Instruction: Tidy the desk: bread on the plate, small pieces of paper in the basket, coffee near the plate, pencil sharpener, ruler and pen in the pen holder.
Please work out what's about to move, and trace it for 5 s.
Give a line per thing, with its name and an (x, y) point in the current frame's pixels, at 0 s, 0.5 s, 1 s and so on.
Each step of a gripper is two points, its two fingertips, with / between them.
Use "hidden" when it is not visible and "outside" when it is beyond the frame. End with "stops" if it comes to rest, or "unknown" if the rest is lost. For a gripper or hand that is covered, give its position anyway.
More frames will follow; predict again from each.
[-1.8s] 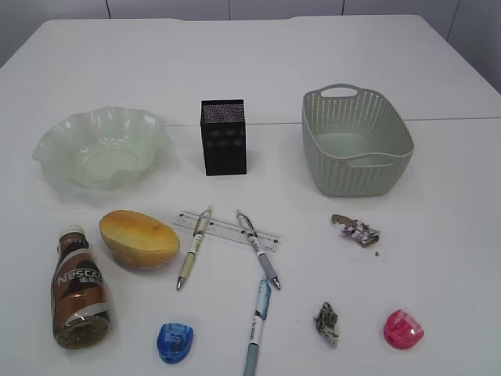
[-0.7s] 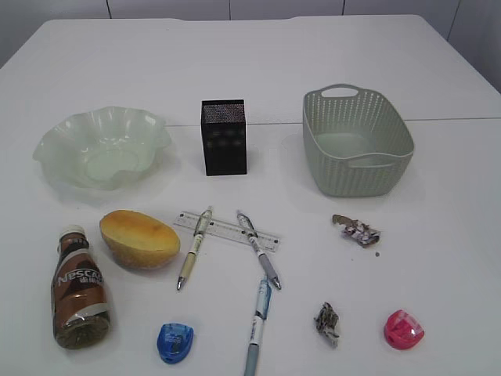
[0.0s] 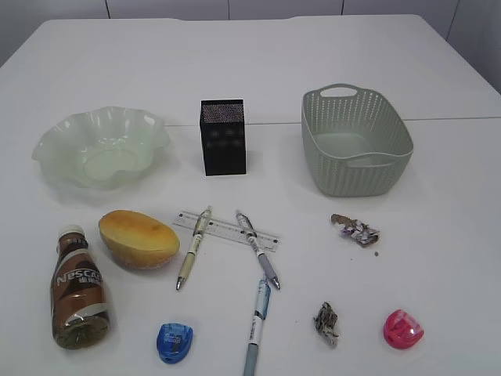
robot's left gripper: outside outside outside outside (60, 152)/(94, 151) (118, 191)/(148, 173) (116, 219)/(155, 183) (113, 239)/(152, 204) (122, 245)/(159, 211) (120, 255)/(157, 223) (132, 252)/(154, 232)

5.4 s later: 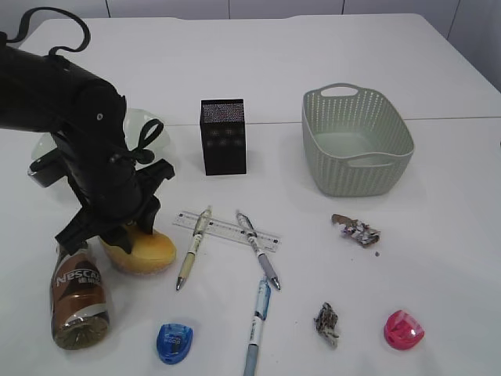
golden bread roll: (138, 248) (141, 240) (133, 196) (112, 146) (89, 100) (90, 122) (113, 142) (124, 145) stops
robot's left gripper: (132, 251)/(147, 238) (138, 254)/(152, 240) (131, 195)/(146, 183) (69, 116)/(88, 110) (71, 74)/(88, 72) (86, 118)/(105, 118) (71, 137)/(108, 136) (31, 143)/(71, 141) (36, 118)/(77, 119) outside/(36, 129) outside
robot's right gripper: outside outside outside outside outside outside outside outside outside (477, 177)/outside (396, 194)/(430, 188)

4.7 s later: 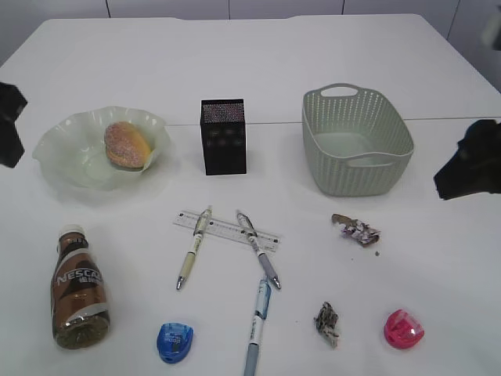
brown and white crumpled paper: (356, 230) (356, 230) (357, 231) (359, 232) (360, 230) (357, 201) (356, 137) (351, 134) (345, 161) stops
robot's left gripper: outside/(15, 159) outside outside/(1, 224) outside/(4, 219) outside/(8, 213) outside/(11, 212) outside/(23, 203) outside/(30, 204) stops
robot's right gripper: (441, 189)/(479, 183) (373, 207)/(406, 201) (348, 220)/(376, 211) (337, 231)/(363, 221) (341, 240)/(361, 231) (348, 207)/(355, 204) (341, 121)/(349, 119) (330, 104)/(354, 101) (343, 141)/(383, 135) (338, 166)/(376, 157) (334, 274)/(374, 260)

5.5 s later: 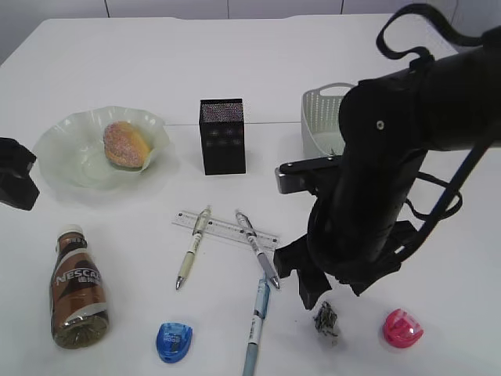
grey crumpled paper: (326, 324) (326, 324) (326, 324) (327, 324) (325, 309) (344, 183) (354, 108) hidden hidden hidden hidden
robot's left gripper: outside/(32, 201) outside/(32, 200) outside/(32, 200) outside/(32, 199) outside/(33, 198) outside/(35, 194) (3, 195)/(38, 199) (3, 195)/(38, 199) outside/(34, 198) (7, 198)/(45, 194) (1, 239)/(51, 215)
robot's right gripper: (306, 303)/(347, 290) (305, 330)/(344, 317) (302, 331)/(340, 319) (313, 332)/(333, 326) (317, 324)/(327, 321) (331, 186)/(340, 185) (353, 93)/(361, 93) (339, 107)/(373, 107) (374, 127)/(407, 124) (415, 184)/(452, 181) (419, 198)/(457, 195)

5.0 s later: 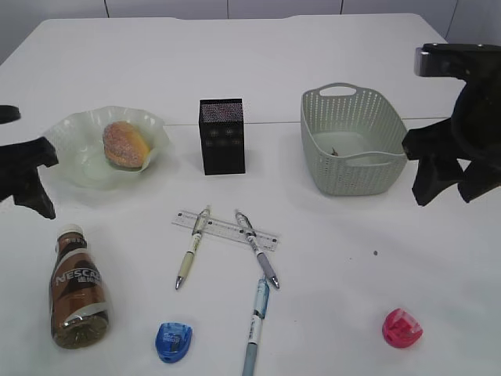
brown Nescafe coffee bottle: (80, 289) (80, 289) (80, 289) (80, 289) (77, 288) (59, 283) (44, 258) (39, 211) (43, 181) (47, 152) (79, 170)
robot's left gripper: (1, 235)/(49, 213) (30, 282)/(81, 257) (45, 285)/(95, 260) (52, 291)/(101, 268) (58, 292)/(94, 276) (44, 291)/(79, 282) (47, 224)/(79, 229) (28, 206)/(59, 217) (21, 183)/(53, 191) (37, 147)/(68, 155) (73, 171)/(102, 180)
robot's right gripper: (420, 197)/(457, 195) (416, 198)/(454, 196) (414, 195)/(451, 193) (412, 192)/(449, 189) (410, 188)/(446, 186) (410, 188)/(446, 185) (410, 188)/(446, 185) (409, 188)/(446, 186) (412, 193)/(449, 190) (415, 194)/(451, 191) (426, 193)/(462, 187)

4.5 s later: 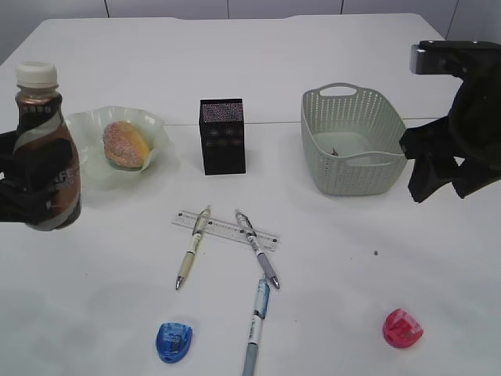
brown Nescafe coffee bottle: (47, 150) (80, 170) (113, 190) (129, 194) (136, 195) (136, 199) (127, 202) (122, 204) stops
robot's left gripper: (37, 144)/(69, 152) (75, 173)/(103, 182) (114, 179)/(138, 186) (126, 193)/(149, 199) (128, 195)/(158, 204) (132, 201)/(163, 213) (125, 189)/(159, 202) (115, 151)/(154, 164) (51, 80)/(98, 86) outside/(30, 93) outside/(15, 187)
robot's right gripper: (415, 194)/(452, 191) (426, 193)/(462, 187) (426, 190)/(462, 184) (427, 190)/(463, 184) (427, 190)/(463, 183) (429, 190)/(465, 183) (430, 190)/(466, 183) (431, 190)/(467, 182) (432, 191)/(468, 184) (434, 194)/(470, 186) (427, 196)/(463, 190)

